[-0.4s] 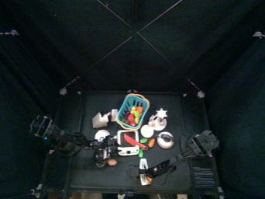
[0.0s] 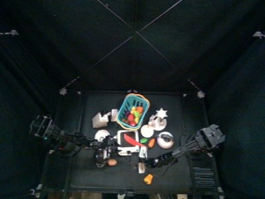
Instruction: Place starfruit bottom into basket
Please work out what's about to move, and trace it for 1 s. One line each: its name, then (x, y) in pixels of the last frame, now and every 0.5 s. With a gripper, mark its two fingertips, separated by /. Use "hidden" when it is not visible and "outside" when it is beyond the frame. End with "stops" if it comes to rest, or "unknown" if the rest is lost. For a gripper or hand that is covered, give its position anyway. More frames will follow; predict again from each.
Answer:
robot's right gripper: (131, 163)/(132, 154) (126, 127)/(130, 120) (125, 117)/(131, 110)

